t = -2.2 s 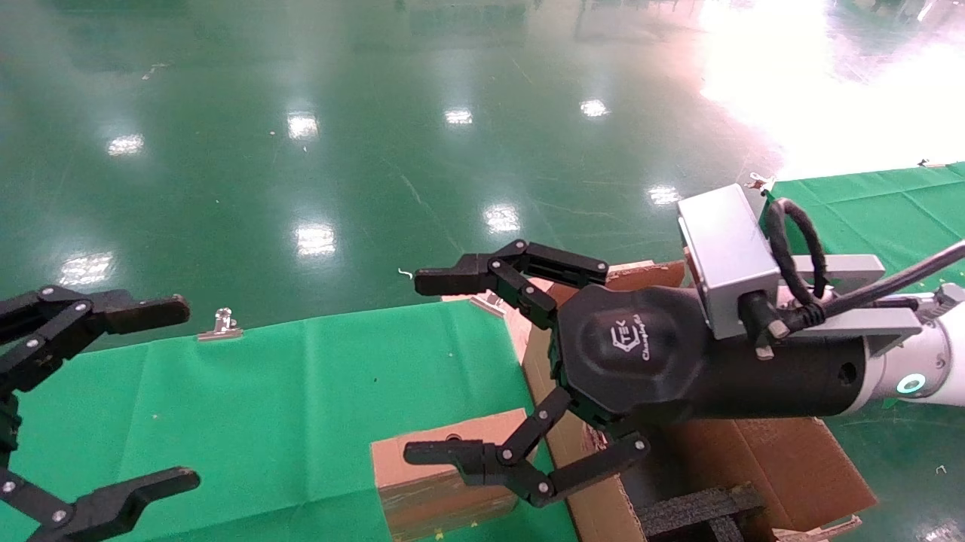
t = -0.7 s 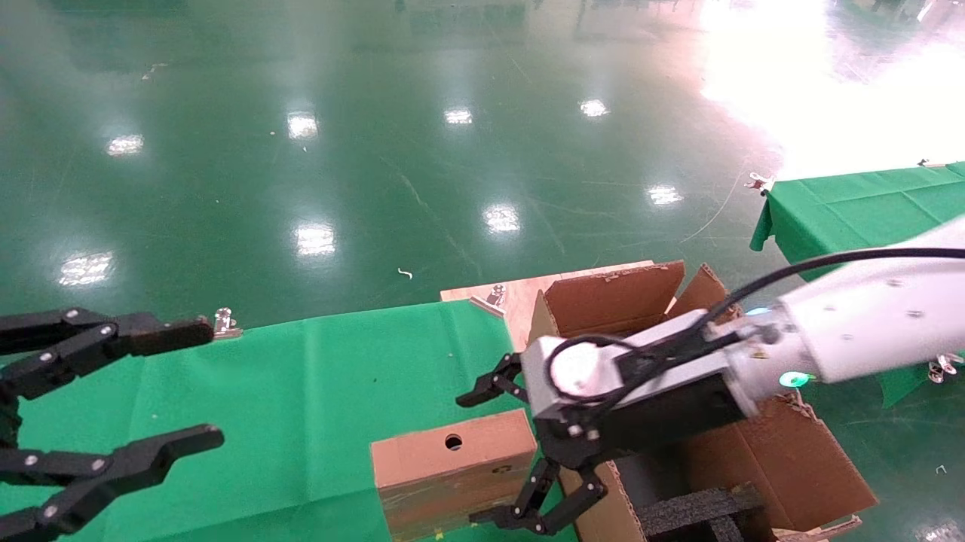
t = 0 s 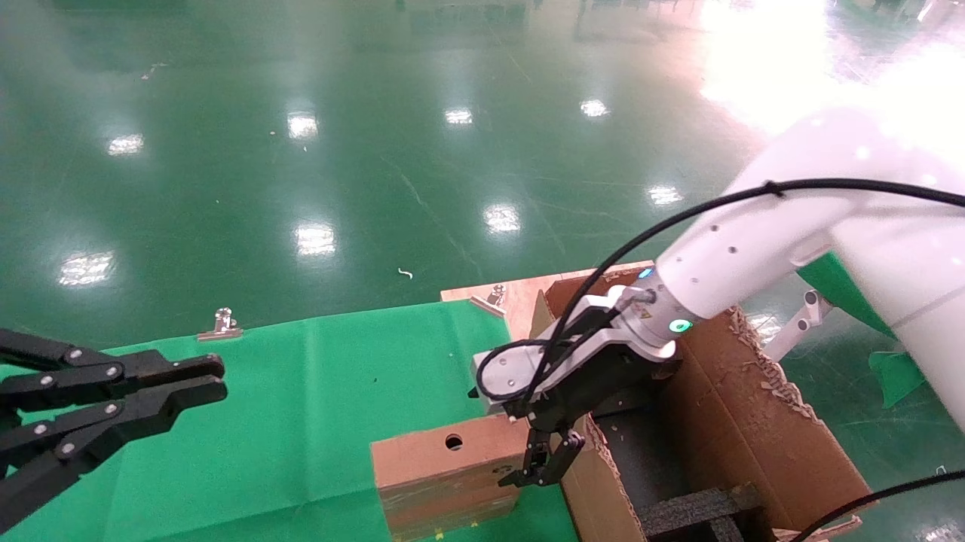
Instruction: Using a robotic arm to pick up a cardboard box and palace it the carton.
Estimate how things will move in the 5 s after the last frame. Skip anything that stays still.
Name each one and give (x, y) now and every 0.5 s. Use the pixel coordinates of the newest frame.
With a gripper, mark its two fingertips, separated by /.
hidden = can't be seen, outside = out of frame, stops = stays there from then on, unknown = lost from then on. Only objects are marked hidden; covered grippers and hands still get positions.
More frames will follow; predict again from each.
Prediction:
small cardboard box with hole: (454, 476) (454, 476) (454, 476) (454, 478) (444, 421) (526, 332) (630, 239) (753, 321) (752, 327) (767, 331) (770, 335)
robot's left gripper: (107, 426)/(106, 400) (107, 420)/(107, 405) (103, 442)/(101, 386) (84, 484)/(81, 359) (65, 508)/(65, 348) stops
robot's right gripper: (500, 477)/(476, 408) (505, 477)/(476, 413) (501, 475)/(476, 418) (492, 467)/(477, 432) (478, 407)/(470, 384) (512, 263)/(508, 238) (667, 236)/(667, 212) (785, 310)/(789, 287) (793, 318)/(799, 298) (801, 320)/(816, 311) (799, 323)/(815, 317)

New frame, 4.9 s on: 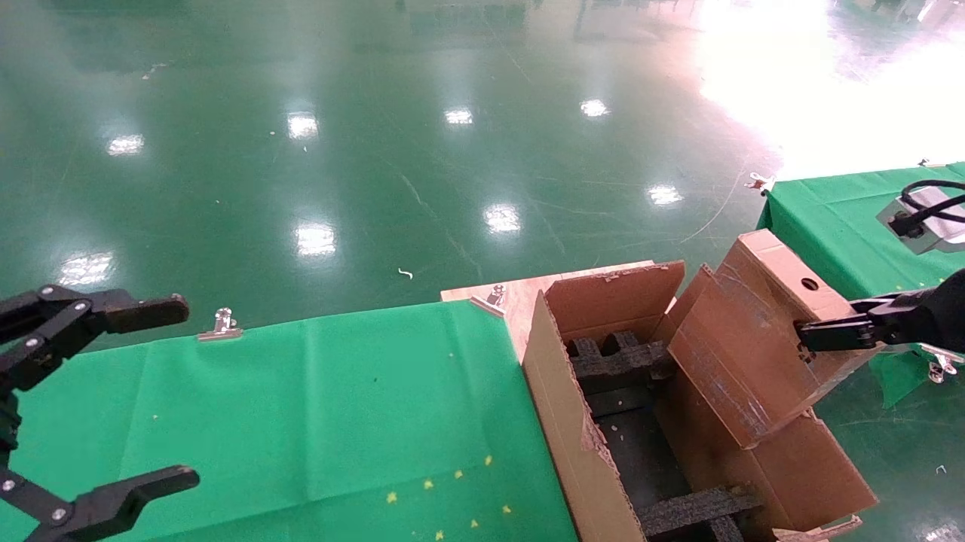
small cardboard box with hole: (770, 337) (766, 328) (734, 387) (755, 385) (756, 390) (747, 392) (728, 392) (719, 394) (713, 407) (710, 423) (709, 430)
robot's right gripper: (799, 324)/(815, 318) (789, 322)/(806, 317) (760, 366)/(776, 361) (769, 373)/(785, 368) (770, 372)/(786, 368) (762, 375)/(777, 372) (749, 376)/(763, 373) (737, 378)/(751, 375) (722, 404)/(735, 401) (714, 423)/(727, 420) (715, 439)/(727, 436)

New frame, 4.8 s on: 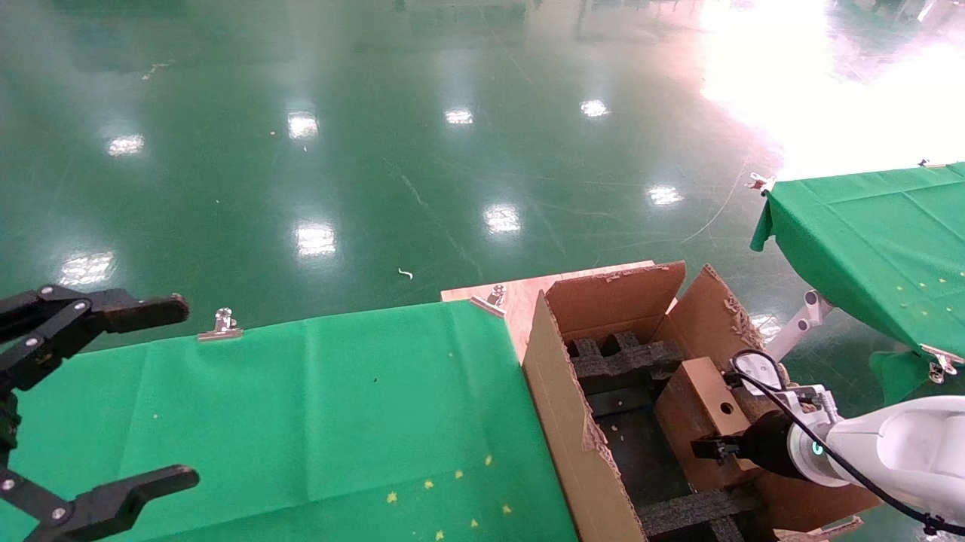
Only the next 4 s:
small cardboard box with hole: (709, 429) (709, 432) (697, 435) (686, 437) stops
robot's right gripper: (715, 435)/(727, 432) (716, 436)/(729, 433) (715, 420)/(740, 415) (669, 314)/(711, 308) (600, 190)/(649, 200) (572, 207)/(621, 214) (508, 268)/(556, 259) (444, 326)/(484, 292) (403, 383)/(427, 304)

